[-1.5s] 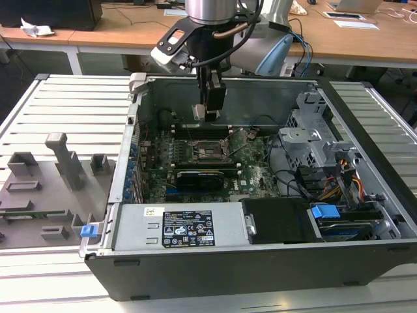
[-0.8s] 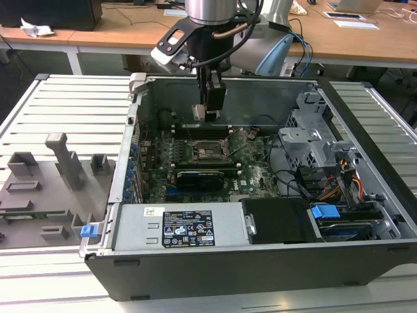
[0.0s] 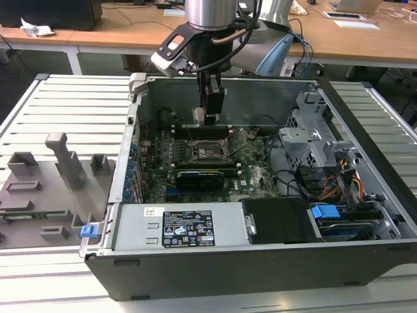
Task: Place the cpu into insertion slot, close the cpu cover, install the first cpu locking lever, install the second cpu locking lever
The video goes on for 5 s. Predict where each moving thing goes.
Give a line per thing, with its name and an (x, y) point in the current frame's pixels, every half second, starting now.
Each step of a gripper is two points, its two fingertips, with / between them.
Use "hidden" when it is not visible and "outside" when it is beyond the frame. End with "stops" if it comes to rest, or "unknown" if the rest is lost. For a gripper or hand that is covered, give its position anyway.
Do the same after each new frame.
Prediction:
silver square CPU: (204, 115) (204, 116) (204, 117) (204, 119) (204, 123) (205, 126) (205, 127) (205, 128) (205, 128) (205, 130) (206, 132)
gripper: (209, 126)/(206, 112) (209, 127)/(206, 113) (209, 128)/(206, 114) (209, 129)/(205, 115) (209, 131)/(206, 117) (208, 137)/(206, 123) (208, 138)/(206, 124) (208, 138)/(206, 124) (208, 139)/(206, 125) (208, 139)/(206, 125) (209, 142)/(206, 128)

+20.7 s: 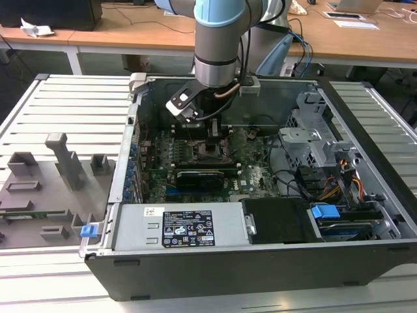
gripper: (211, 153)/(210, 148) (210, 150)/(210, 149) (210, 149)/(210, 149) (210, 148)/(210, 148) (211, 148)/(210, 147) (211, 147)/(211, 147) (211, 147)/(211, 147) (211, 145)/(211, 145) (211, 144)/(211, 143) (211, 142)/(211, 141) (211, 140)/(211, 140)

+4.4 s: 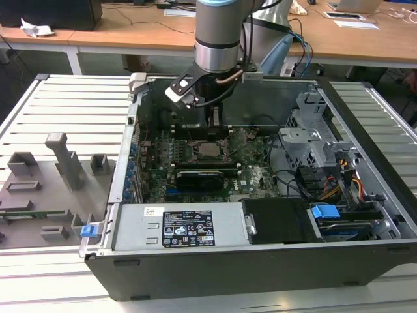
gripper: (211, 142)/(211, 142) (211, 140)/(211, 140) (212, 139)/(212, 138) (212, 137)/(212, 137) (212, 134)/(212, 134) (212, 132)/(212, 131) (214, 131)/(214, 130) (217, 130)/(217, 130) (221, 129)/(221, 129) (225, 129)/(225, 128) (229, 128)/(229, 128)

